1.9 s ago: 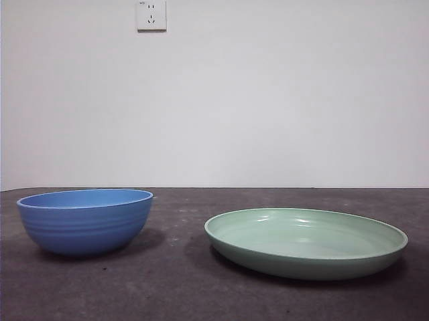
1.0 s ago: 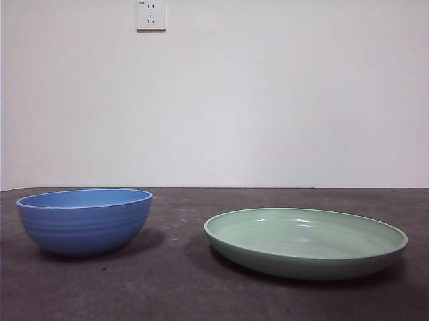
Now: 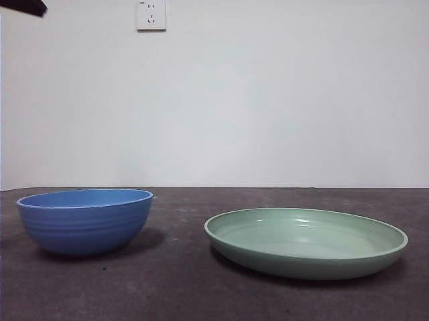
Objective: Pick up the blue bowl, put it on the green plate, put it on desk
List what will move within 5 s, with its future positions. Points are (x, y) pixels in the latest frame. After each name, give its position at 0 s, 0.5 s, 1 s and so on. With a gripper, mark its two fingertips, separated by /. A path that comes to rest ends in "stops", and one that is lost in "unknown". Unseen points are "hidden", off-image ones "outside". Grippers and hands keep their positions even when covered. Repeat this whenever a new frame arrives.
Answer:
blue bowl: (84, 221) (84, 221) (84, 221) (84, 221) (84, 221) (84, 221) (84, 208) (205, 189) (288, 203) (298, 220) (296, 221)
left gripper: (46, 9)/(43, 16) (55, 18)/(50, 27) (62, 10)/(46, 45) (66, 23)/(21, 80) (49, 116)/(3, 142) (48, 186)/(21, 196) (42, 203)/(31, 204) (160, 181)/(153, 181) (239, 190)/(233, 190) (272, 178)/(237, 184) (250, 60)/(200, 70)

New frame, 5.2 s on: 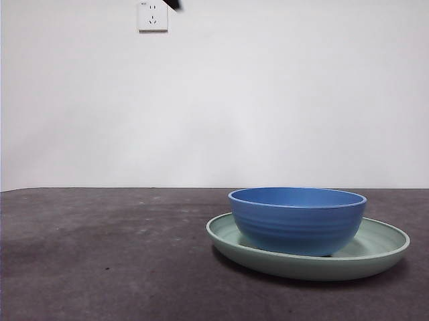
blue bowl: (296, 221) (296, 221) (296, 221) (296, 221) (296, 221) (296, 221) (293, 221) (287, 214) (220, 175) (178, 211) (181, 215)
green plate: (306, 243) (306, 243) (306, 243) (306, 243) (306, 243) (306, 243) (303, 244) (299, 238) (227, 197) (187, 234) (190, 238)
left gripper: (228, 0)/(180, 9) outside (76, 19)/(37, 72) stops
right gripper: outside outside outside (396, 181)/(428, 191) (379, 222)/(420, 228) (366, 228)/(398, 234) (369, 244)/(382, 242) (367, 225)/(378, 224) (298, 189)/(310, 189) (265, 222)/(276, 220) (267, 219)/(283, 221)

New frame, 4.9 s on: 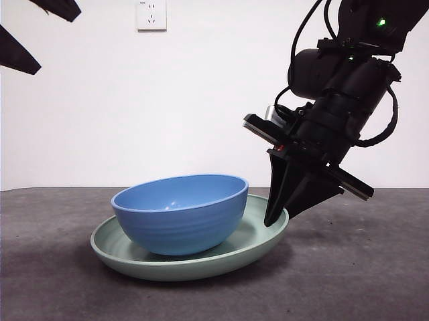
left gripper: (77, 17)/(38, 71) (77, 17)/(38, 71) (77, 17)/(38, 71) (71, 26)/(43, 64) (62, 39)/(52, 53) (61, 40)/(53, 50) outside outside outside outside outside
right gripper: (267, 226)/(279, 224) (266, 190)/(302, 205) (351, 47)/(423, 76) outside outside outside outside outside outside outside outside

